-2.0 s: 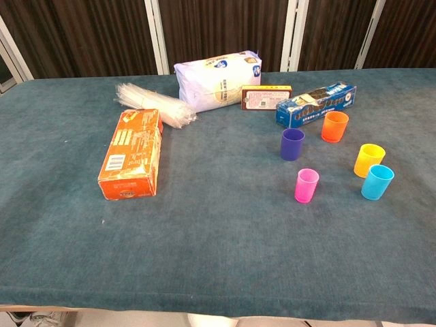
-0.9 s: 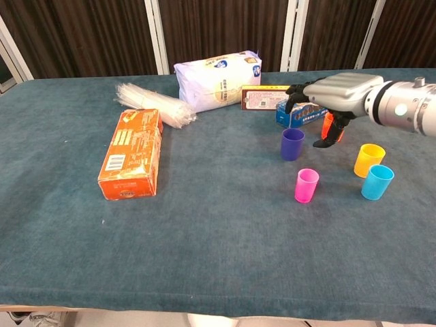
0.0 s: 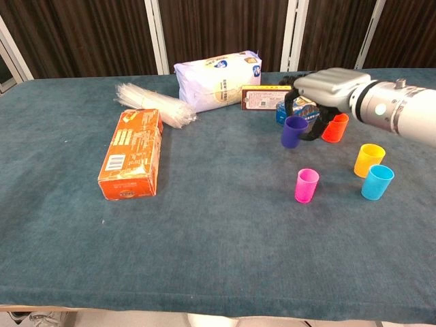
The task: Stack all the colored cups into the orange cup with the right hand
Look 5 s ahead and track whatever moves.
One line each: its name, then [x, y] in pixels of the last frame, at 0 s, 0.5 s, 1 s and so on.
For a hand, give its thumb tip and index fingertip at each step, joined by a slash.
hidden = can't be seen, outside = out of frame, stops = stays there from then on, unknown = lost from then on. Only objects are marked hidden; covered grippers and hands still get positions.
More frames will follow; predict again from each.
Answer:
purple cup: [294, 132] [342, 91] [336, 119] [335, 126] stops
yellow cup: [369, 161] [369, 161] [369, 161] [369, 161] [369, 161] [369, 161] [367, 158] [352, 78] [347, 96] [340, 114] [335, 125]
right robot hand: [301, 136]/[290, 114] [349, 95]/[341, 73] [348, 110]/[330, 77] [385, 131]/[348, 86] [399, 154]/[357, 116] [384, 166]/[351, 142] [375, 164]/[360, 149] [358, 85]/[352, 60] [353, 102]/[345, 80] [354, 117]/[337, 93] [369, 141]/[329, 94]

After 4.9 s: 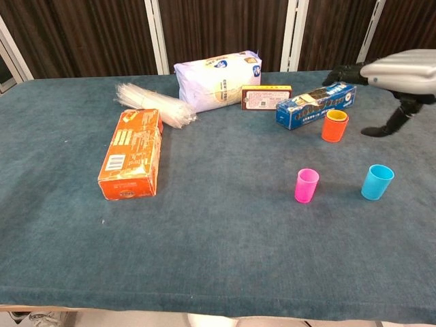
light blue cup: [377, 182] [377, 182] [377, 182] [377, 176] [368, 129] [354, 80] [346, 97] [337, 120] hidden [335, 124] [335, 124]
right robot hand: [363, 131]/[324, 84] [393, 177]/[347, 134] [389, 192]/[355, 164] [380, 186]/[359, 168] [368, 139]/[356, 124] [351, 88]/[346, 73] [344, 105]/[338, 91] [337, 112]/[319, 79] [329, 173]/[286, 127] [324, 191]/[292, 164] [316, 192]/[297, 176]

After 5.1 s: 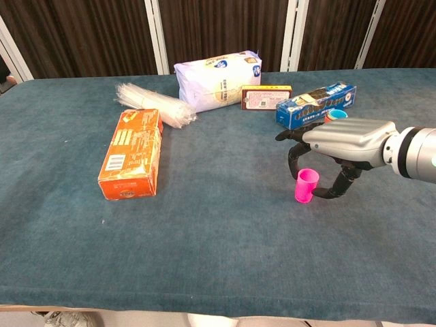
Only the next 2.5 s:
pink cup: [307, 185] [304, 163] [322, 76] [336, 95] [341, 106] [337, 120]
right robot hand: [314, 191]/[297, 178] [311, 168]/[297, 153] [325, 80]/[318, 60] [338, 99]/[332, 84] [343, 110]/[337, 94] [386, 104]/[367, 53]

